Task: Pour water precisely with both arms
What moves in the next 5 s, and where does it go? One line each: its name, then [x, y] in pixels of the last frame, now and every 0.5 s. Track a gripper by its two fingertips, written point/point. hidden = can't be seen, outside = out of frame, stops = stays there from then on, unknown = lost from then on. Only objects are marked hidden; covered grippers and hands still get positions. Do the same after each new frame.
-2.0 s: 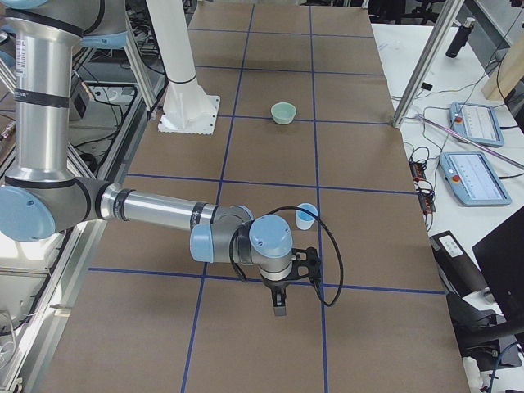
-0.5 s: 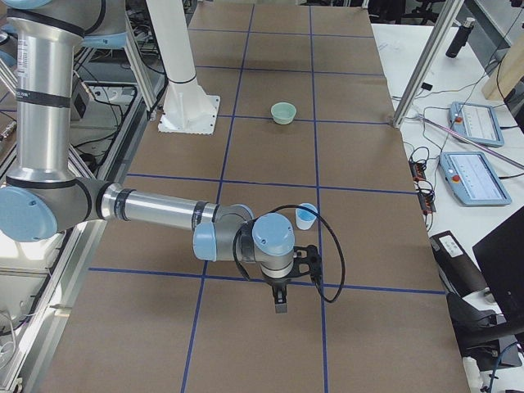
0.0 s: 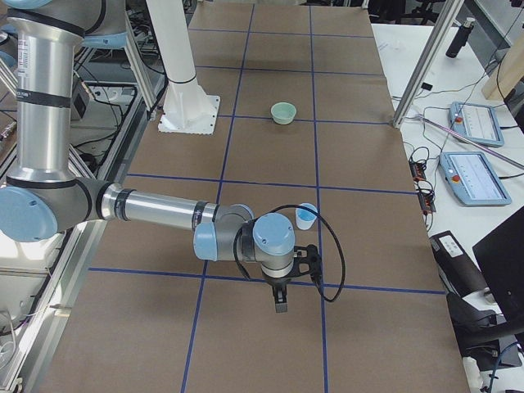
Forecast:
robot's left gripper: outside outside outside outside [314, 21]/[310, 27] [302, 52]/[299, 58] [289, 71]/[287, 80] [287, 86]/[286, 96] [287, 94]/[286, 104] [284, 99]/[283, 107] [283, 104]/[283, 105]

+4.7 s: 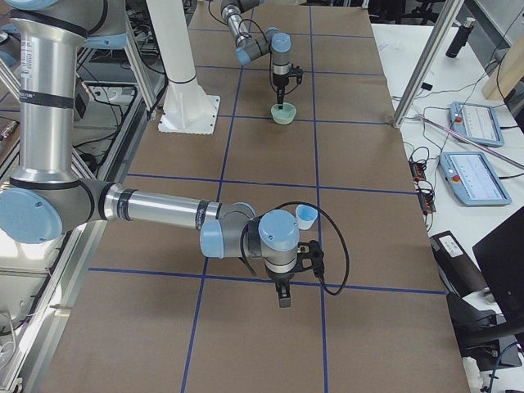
pale green bowl: [283, 113] [283, 110] [285, 95] [289, 74] [293, 52] [292, 45] [289, 45] stops
robot's left gripper: [284, 101]/[283, 107] [284, 103]/[284, 104] [291, 94]/[290, 94] [292, 69]/[292, 69] [294, 46]/[294, 46] [291, 34]/[291, 34] [287, 35]/[287, 35] [287, 37]/[287, 38] [287, 37]/[287, 39] [290, 27]/[293, 33] [299, 12]/[299, 17]

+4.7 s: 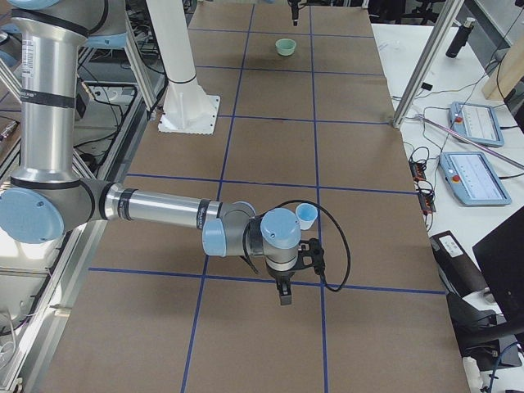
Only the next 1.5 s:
robot's left gripper: [295, 20]/[296, 26] [300, 5]/[300, 11] outside outside

